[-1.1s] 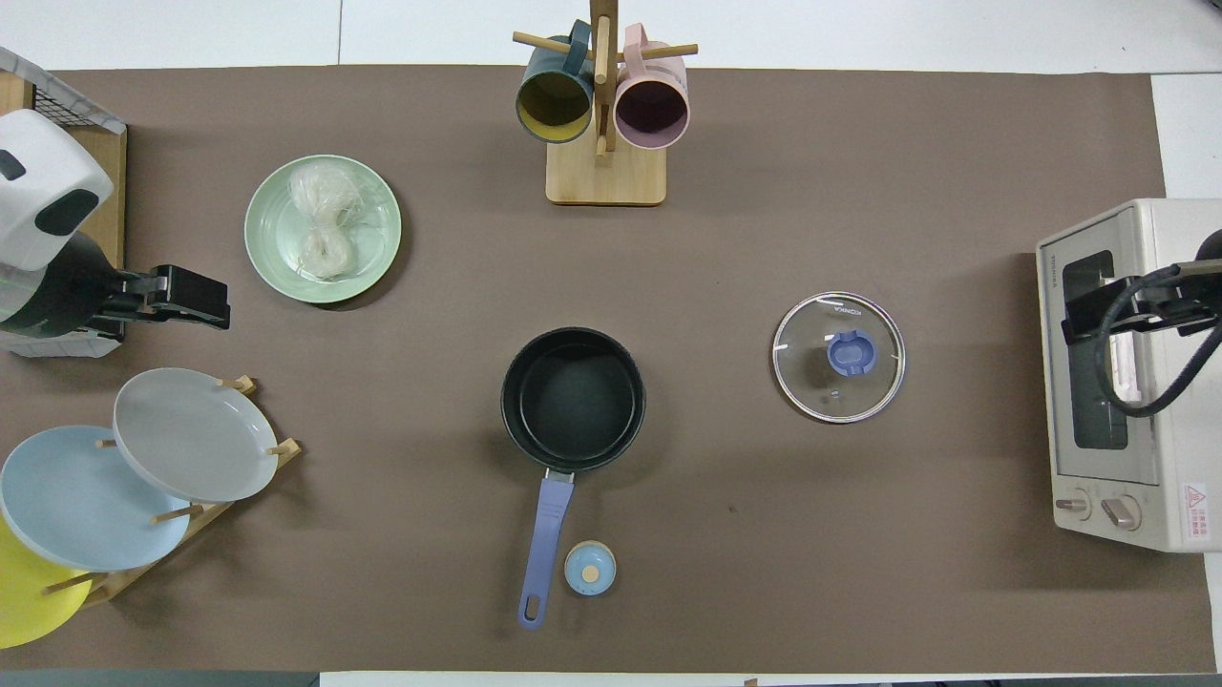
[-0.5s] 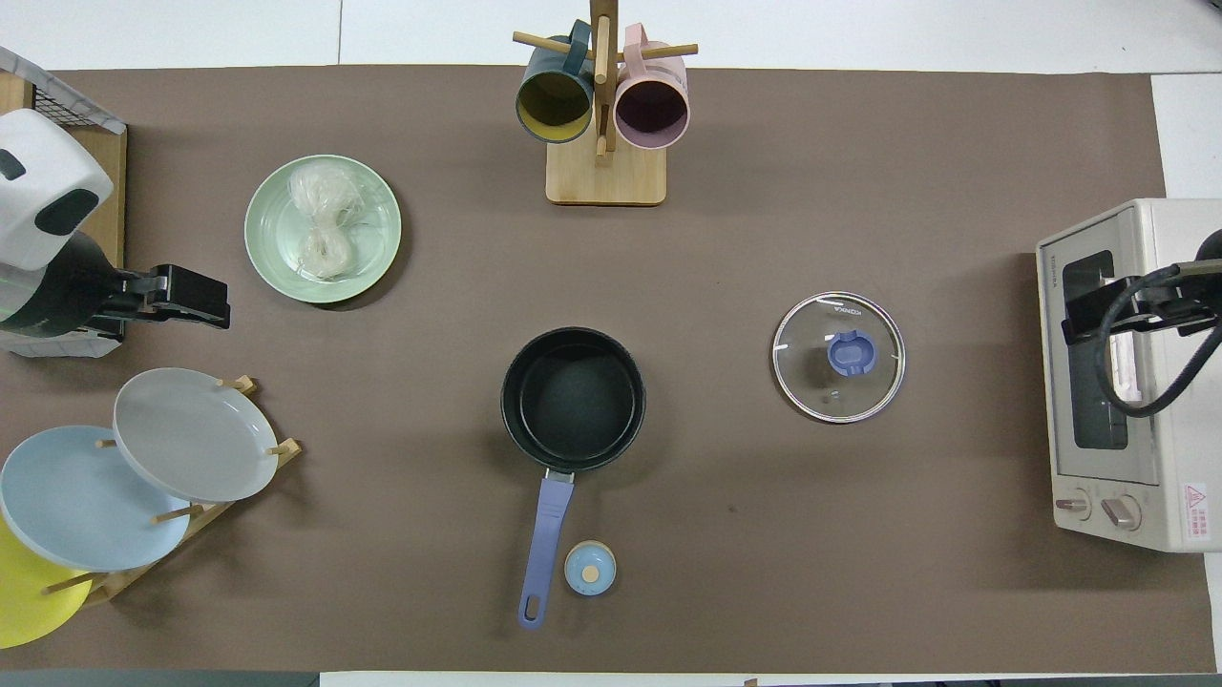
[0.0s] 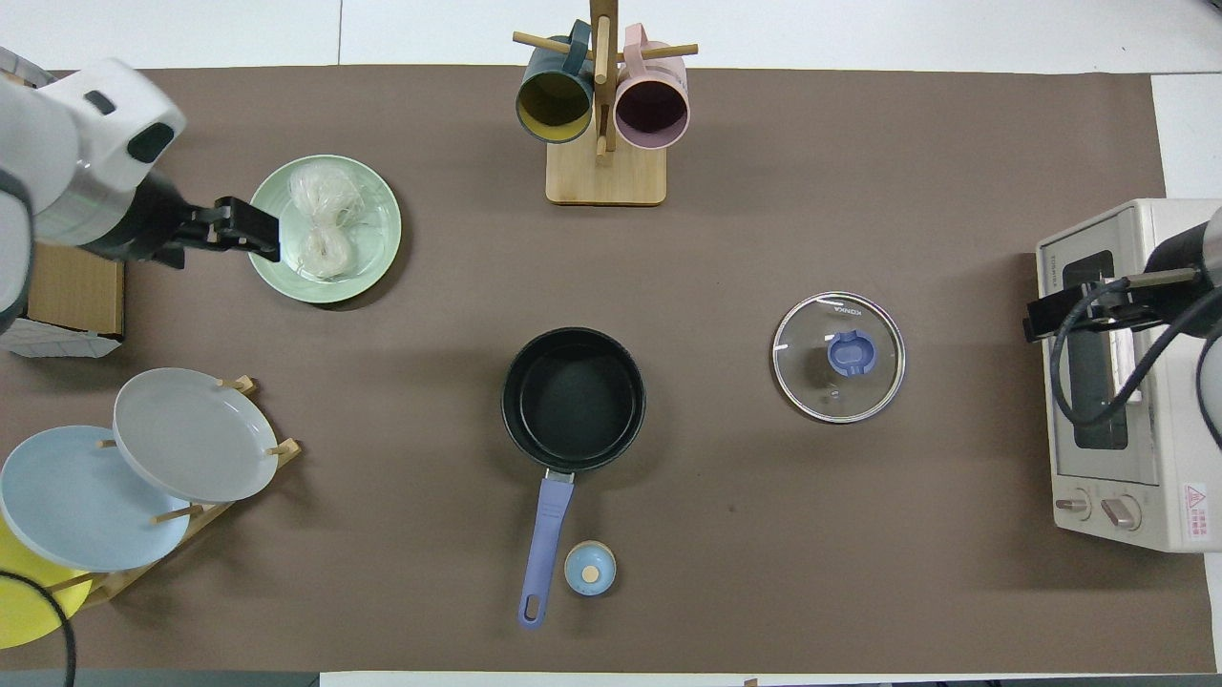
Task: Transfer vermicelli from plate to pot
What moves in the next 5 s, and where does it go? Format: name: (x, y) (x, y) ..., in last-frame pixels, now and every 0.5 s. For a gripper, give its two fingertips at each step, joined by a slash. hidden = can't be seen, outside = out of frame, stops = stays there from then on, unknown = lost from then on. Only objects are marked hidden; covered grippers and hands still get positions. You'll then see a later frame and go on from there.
white vermicelli bundle: (325, 219) (325, 219) (325, 219) (324, 220) (325, 234) (433, 294) (588, 429) (586, 418) (582, 408) (573, 401) (571, 399)
glass lid with blue knob: (838, 357) (838, 357) (838, 357) (838, 357) (838, 357) (838, 357) (833, 355) (833, 335) (811, 325) (726, 342) (706, 345)
robot's left gripper: (267, 250)/(177, 258) (352, 203)/(286, 213) (353, 207)/(287, 213) (332, 208)/(310, 210) (325, 205)/(305, 211) (527, 337)/(505, 344) (585, 405)/(566, 411) (586, 390)/(569, 395) (584, 364)/(539, 375) (330, 266)/(237, 283) (236, 301)/(139, 307)
robot's right gripper: (1135, 319)/(1036, 329) (982, 305)/(901, 320) (903, 315)/(833, 330) (880, 338)/(814, 353) (875, 346)/(811, 361) (863, 352)/(818, 363) (864, 350)/(819, 361) (885, 319)/(835, 332) (838, 316)/(784, 329) (745, 343)/(688, 348) (622, 393)/(565, 393)

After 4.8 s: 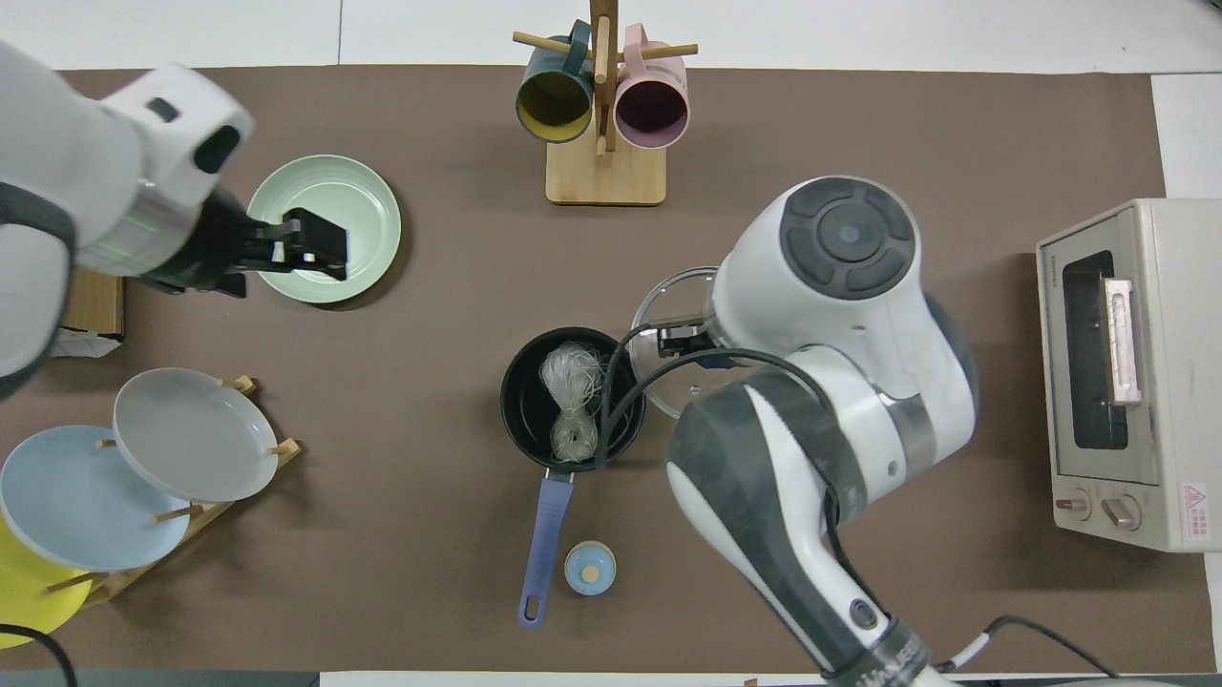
glass lid with blue knob: (706, 345) hidden hidden hidden hidden (573, 397) stops
robot's left gripper: (223, 277)/(124, 285) (237, 309)/(140, 315) (201, 324)/(97, 331) (182, 321)/(76, 329) stops
robot's right gripper: (678, 368)/(620, 370) (589, 421)/(535, 420) (593, 417)/(539, 416) (600, 403)/(548, 401) (600, 400)/(547, 398) (613, 393)/(537, 389) (718, 329)/(635, 322) (998, 339)/(891, 341) (1092, 339)/(990, 348) (1132, 333)/(1029, 340) (1142, 331)/(1039, 338)

